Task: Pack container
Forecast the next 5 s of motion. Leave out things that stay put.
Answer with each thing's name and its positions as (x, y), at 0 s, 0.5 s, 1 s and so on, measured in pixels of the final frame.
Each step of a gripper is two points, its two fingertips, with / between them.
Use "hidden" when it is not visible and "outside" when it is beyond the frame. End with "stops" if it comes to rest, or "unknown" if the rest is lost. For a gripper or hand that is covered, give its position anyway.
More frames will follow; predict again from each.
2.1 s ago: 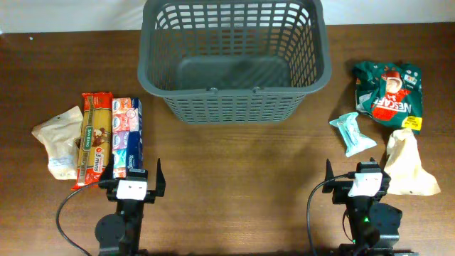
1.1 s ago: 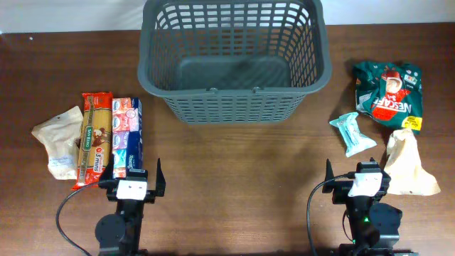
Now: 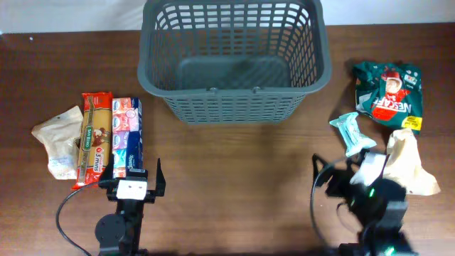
green Nescafe bag: (388, 96) (388, 96) (388, 96) (388, 94) (385, 84) (314, 66) (248, 52) (244, 76) (250, 80) stops
robot's right gripper: (316, 155)/(346, 160) (377, 66)/(412, 79) (363, 74)/(398, 82) (364, 89)/(384, 93) (387, 71)/(388, 71) outside (243, 39)/(243, 39) (244, 79)/(253, 72) (310, 24)/(345, 10) (441, 77)/outside (390, 143)/(426, 153)

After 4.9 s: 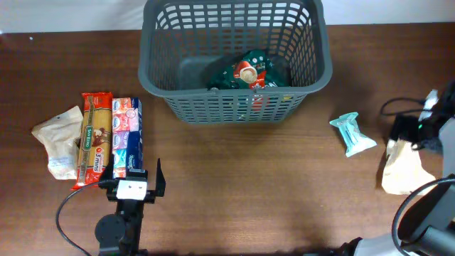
cream paper pouch: (407, 165) (405, 165) (374, 126) (303, 49) (256, 51) (242, 63) stops
small teal packet: (353, 134) (353, 134) (353, 134) (353, 134) hidden (353, 134) (353, 133) (353, 133) (353, 132) (369, 83) (300, 22)
robot's right gripper: (394, 137)/(429, 148) (386, 155)/(412, 163) (406, 104)/(406, 104) (297, 6)/(297, 6) (237, 44)/(237, 44) (241, 63)/(262, 51) outside (358, 113)/(388, 115) (340, 138)/(360, 138) (362, 101)/(364, 101) outside

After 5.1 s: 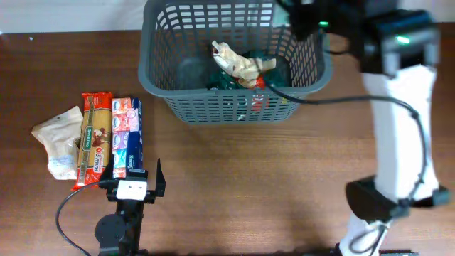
small teal packet: (282, 10) (251, 48) (242, 47) (215, 63) stops
blue multicolour tissue pack: (127, 144) (127, 144) (127, 144) (127, 144) (127, 144) (127, 144) (127, 144) (127, 144) (128, 142) (117, 100) (101, 36)
robot's left gripper: (117, 156)/(156, 159) (117, 156)/(156, 159) (117, 156)/(156, 159) (117, 156)/(156, 159) (120, 165)/(157, 163) (100, 116)/(142, 111) (95, 63)/(136, 57) (95, 110)/(125, 102) (128, 120)/(136, 119) (107, 72)/(112, 72) outside
robot's right gripper: outside (248, 53)/(254, 49) outside (408, 34)/(444, 51) (380, 75)/(410, 92) stops

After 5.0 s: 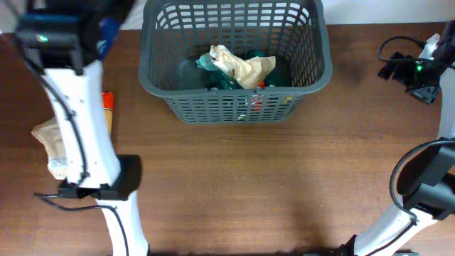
blue multicolour tissue pack: (101, 36) hidden hidden (217, 65) stops
red spaghetti packet: (95, 140) (95, 140) (95, 140) (95, 140) (95, 140) (95, 140) (96, 139) (97, 122) (122, 106) (165, 101) (208, 97)
robot's left gripper: outside (233, 12)/(234, 19) (217, 5)/(234, 40) outside/(105, 16) (72, 121)/(108, 121) (82, 139)/(109, 137) (88, 143)/(110, 140) (98, 135)/(99, 135) (83, 13)/(84, 13) (222, 23)/(222, 24) (211, 40)/(220, 68)

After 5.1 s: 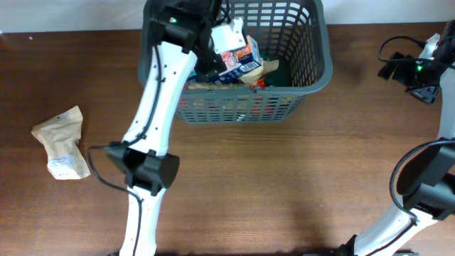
beige pouch with white label: (61, 142) (61, 142) (61, 142) (64, 141) (81, 133) (158, 92) (236, 52) (248, 46) (218, 62) (193, 75) (193, 75)
robot's left gripper: (201, 37)/(213, 66) (22, 66)/(67, 76) (54, 162)/(82, 154) (38, 148)/(71, 138) (68, 151)/(71, 149) (39, 48)/(41, 47) outside/(209, 2) (232, 36)/(235, 66) outside/(160, 9) (25, 42)/(77, 39) (29, 53)/(79, 48)

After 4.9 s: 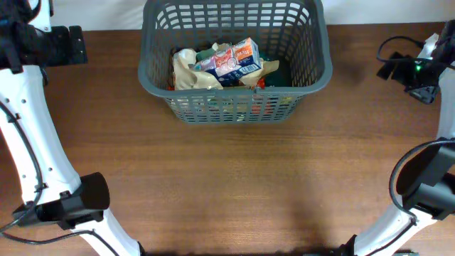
robot's left gripper: (29, 53)/(79, 48) (30, 53)/(79, 48) (30, 53)/(79, 48) (30, 53)/(79, 48) (30, 54)/(79, 48) (30, 54)/(79, 48) (30, 54)/(79, 48) (41, 105)/(102, 105) (101, 117)/(150, 124) (117, 138)/(162, 148) (113, 157)/(157, 165)
robot's right gripper: (378, 74)/(408, 91) (328, 49)/(365, 55) (386, 53)/(449, 50) (348, 143)/(392, 144) (337, 158)/(377, 159) stops

